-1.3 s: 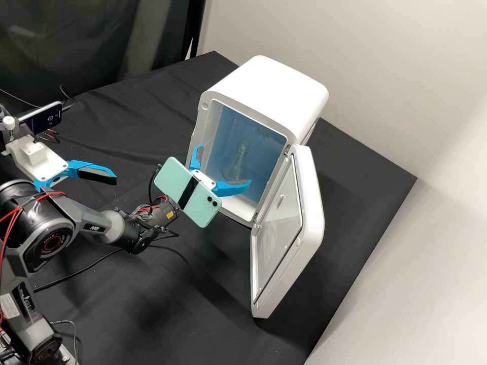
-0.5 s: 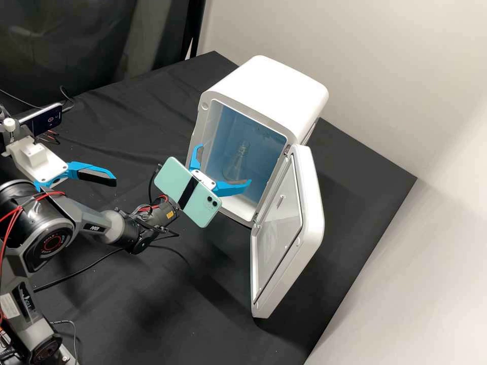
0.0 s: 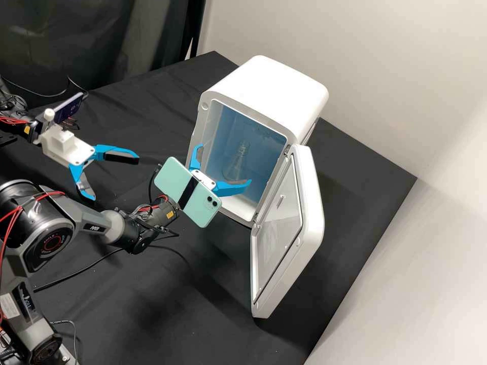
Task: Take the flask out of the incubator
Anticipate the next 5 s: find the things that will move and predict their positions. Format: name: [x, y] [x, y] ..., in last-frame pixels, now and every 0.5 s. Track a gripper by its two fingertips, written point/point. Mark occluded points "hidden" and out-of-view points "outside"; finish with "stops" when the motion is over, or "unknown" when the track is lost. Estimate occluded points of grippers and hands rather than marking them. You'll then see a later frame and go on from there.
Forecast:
robot's left gripper: [91, 193]/[133, 155] [80, 175]/[124, 139] [96, 165]/[130, 129] [103, 163]/[133, 127] [103, 163]/[133, 127] [95, 173]/[130, 136] stops
robot's right gripper: [227, 182] [227, 182] [227, 182] [227, 182] [227, 182] [227, 182] [226, 191] [227, 198] [228, 183] [223, 174] [223, 174]

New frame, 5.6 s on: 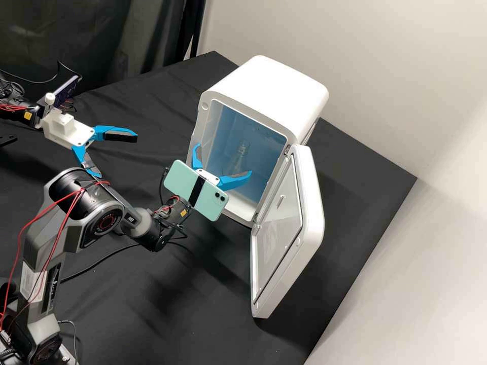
robot's right gripper: [229, 180] [230, 178] [252, 198] [248, 200] [237, 192] [231, 185] [228, 179] [228, 179] [229, 181] [230, 181] [231, 195]

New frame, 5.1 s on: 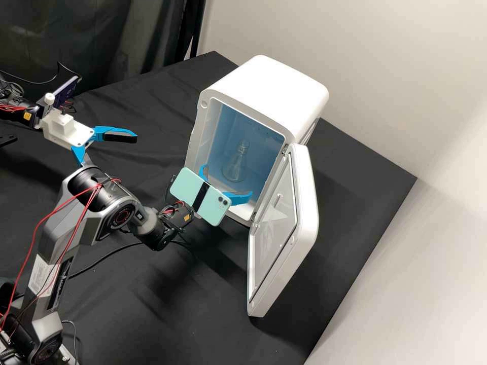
robot's right gripper: [231, 195] [231, 196] [241, 203] [237, 199] [229, 183] [234, 184] [236, 178] [240, 177] [242, 176] [245, 174] [247, 171]

